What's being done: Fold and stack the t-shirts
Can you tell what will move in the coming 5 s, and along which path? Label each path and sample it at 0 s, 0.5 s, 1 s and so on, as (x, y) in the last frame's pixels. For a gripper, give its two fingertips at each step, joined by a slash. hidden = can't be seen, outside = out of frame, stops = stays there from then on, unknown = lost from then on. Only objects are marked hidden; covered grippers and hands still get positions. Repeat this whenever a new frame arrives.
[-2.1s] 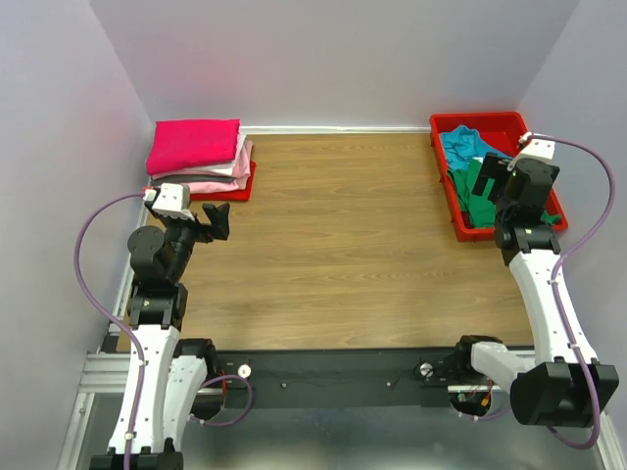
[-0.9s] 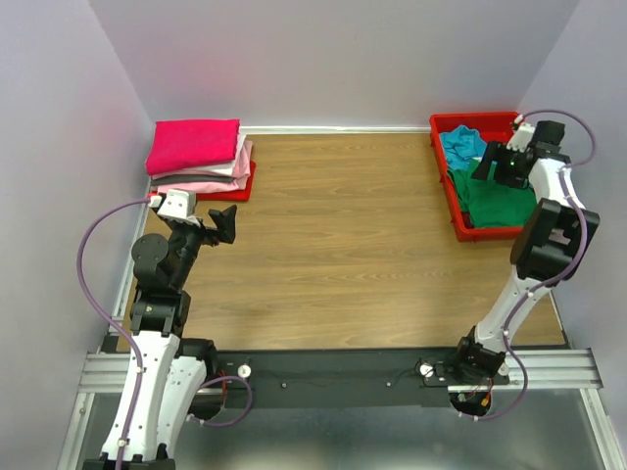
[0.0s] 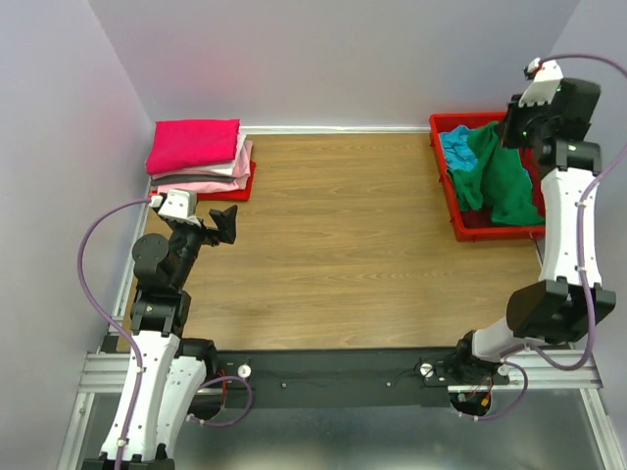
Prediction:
green t-shirt: (499, 178) (438, 157) (411, 184) (359, 220) (348, 240) (346, 243) (346, 243) (346, 243) (346, 243) (344, 241) (343, 236)
robot's left gripper: (200, 197)/(234, 204) (202, 197)/(236, 204) (208, 197)/(241, 206) (223, 196)/(253, 211) (247, 204)/(273, 221) (316, 265)/(333, 273) (319, 272)/(336, 267) (321, 264)/(333, 260) (323, 265)/(327, 264) (326, 262)/(326, 262) (307, 237)/(307, 237)
robot's right gripper: (495, 129)/(495, 129) (473, 82)/(473, 82) (428, 97)/(428, 97) (364, 153)/(364, 153) (369, 197)/(389, 182) (380, 275)/(390, 249) (378, 277)/(385, 253) (361, 293)/(365, 271) (344, 291)/(350, 274) (347, 278)/(347, 278) (368, 234)/(368, 234)

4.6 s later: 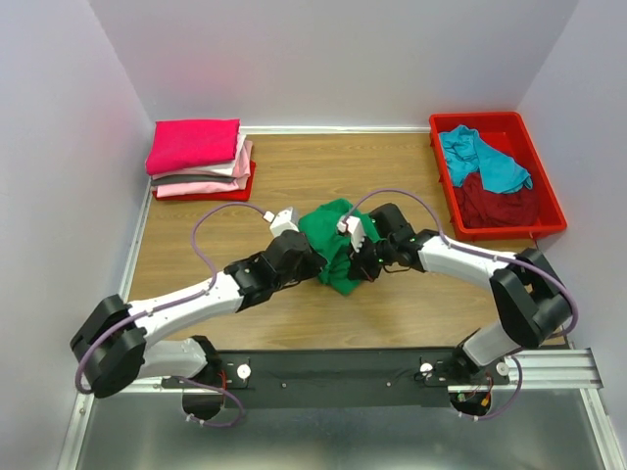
green t-shirt: (344, 241) (343, 235) (331, 229) (312, 222) (336, 209) (354, 209) (328, 250) stops
robot's left gripper: (325, 260)/(325, 260) (302, 232)/(302, 232) (229, 195)/(229, 195) (195, 193)/(195, 193) (225, 167)/(225, 167) (270, 204)/(270, 204) (260, 274)/(278, 269) (276, 245)/(304, 248) (280, 183)/(297, 184) (277, 191)/(291, 192) (277, 195)/(277, 195)
robot's right gripper: (348, 276)/(348, 276) (375, 223)/(375, 223) (440, 162)/(440, 162) (477, 138)/(477, 138) (460, 122)/(460, 122) (429, 67)/(429, 67) (334, 186)/(355, 170) (392, 221)/(412, 209) (399, 225)/(417, 216) (400, 230)/(413, 224) (406, 227)/(406, 227)

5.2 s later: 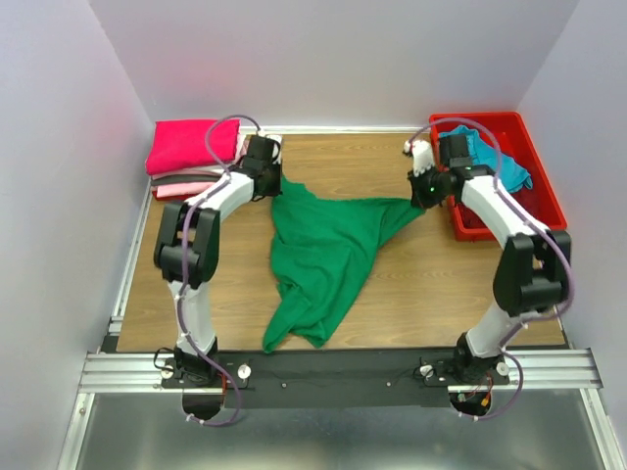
green t-shirt: (324, 252) (328, 129) (353, 155) (356, 257) (361, 262) (361, 262) (361, 262) (362, 262) (357, 268) (353, 272) (352, 274)
robot's left gripper: (276, 189)/(276, 189) (207, 91)/(207, 91) (191, 113)/(191, 113) (270, 155)/(270, 155) (262, 107)/(285, 106) (254, 267)/(273, 261) (252, 278)/(271, 271) (266, 294)/(279, 291) (269, 301)/(269, 301) (260, 295)/(266, 294) (256, 220)/(274, 216)
robot's right gripper: (413, 202)/(413, 202) (472, 97)/(472, 97) (514, 64)/(514, 64) (439, 136)/(439, 136) (411, 153)/(440, 140) (432, 256)/(456, 242) (435, 275)/(455, 264) (429, 279)/(446, 270) (433, 276)/(437, 274) (433, 273)/(437, 269) (407, 227)/(422, 218)

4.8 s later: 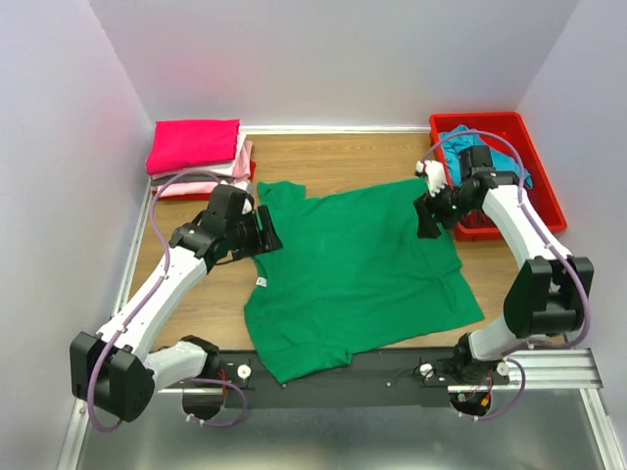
green t-shirt: (352, 274) (352, 274) (352, 275) (353, 276) (354, 276) (360, 278) stops
robot's left gripper: (260, 250)/(281, 245) (260, 220)/(269, 218) (244, 204)/(258, 202) (242, 237)/(255, 234) (261, 238)/(261, 238) (327, 232)/(327, 232) (305, 222)/(323, 226) (268, 256)/(278, 249) (266, 247)/(272, 242) (262, 237)/(268, 232) (264, 235)/(264, 235)
robot's right gripper: (418, 235)/(433, 222) (397, 222)/(411, 216) (380, 222)/(391, 217) (392, 226)/(407, 218) (399, 228)/(414, 220) (399, 228)/(414, 221) (399, 230)/(415, 223) (398, 235)/(413, 228) stops

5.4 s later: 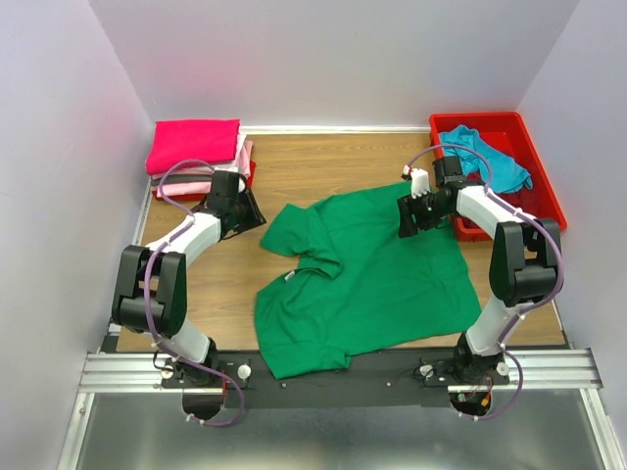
green t-shirt: (363, 280) (363, 280) (363, 280) (363, 280) (361, 278) (352, 273) (346, 273) (346, 273) (346, 270) (332, 222) (330, 132)
robot's left gripper: (257, 223)/(264, 220) (257, 251)/(263, 248) (260, 245)/(266, 242) (264, 242)/(264, 242) (254, 212)/(254, 212) (215, 219)/(215, 219) (222, 219)/(222, 219) (224, 220)/(224, 220) (226, 220)/(226, 220) (195, 144)/(195, 144) (92, 99)/(92, 99)
robot's right gripper: (400, 235)/(414, 229) (400, 235)/(414, 229) (400, 235)/(414, 229) (400, 235)/(415, 229) (401, 230)/(416, 224) (400, 183)/(416, 178) (382, 172)/(396, 170) (378, 170)/(387, 168) (381, 171)/(381, 171) (418, 99)/(418, 99) (567, 11)/(567, 11)

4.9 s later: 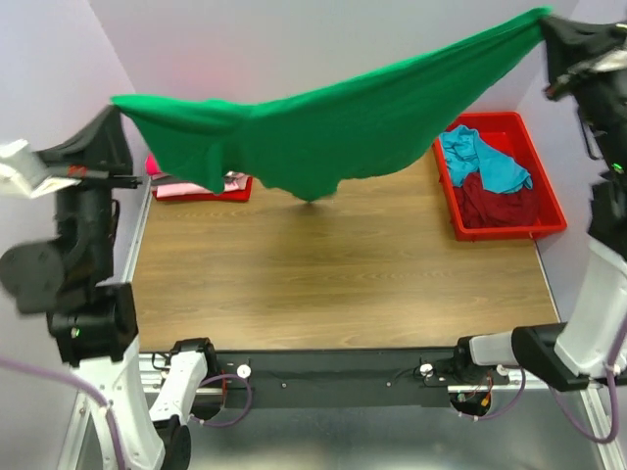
green t-shirt: (328, 125) (343, 174) (330, 248) (309, 258) (309, 251) (310, 251) (311, 257) (314, 260) (317, 263) stops
robot's left gripper: (112, 102)/(112, 102) (41, 99)/(41, 99) (181, 163)/(181, 163) (192, 155)/(192, 155) (196, 152)/(196, 152) (201, 163)/(201, 163) (215, 181)/(215, 181) (226, 198)/(226, 198) (228, 213)/(228, 213) (235, 224)/(235, 224) (241, 235)/(241, 235)
robot's right gripper: (545, 15)/(545, 15) (597, 13)/(597, 13) (421, 127)/(421, 127) (384, 159)/(384, 159) (385, 135)/(385, 135) (385, 154)/(385, 154) (388, 159)/(388, 159) (391, 161)/(391, 161) (392, 161)/(392, 161) (394, 166)/(394, 166) (395, 169)/(395, 169)

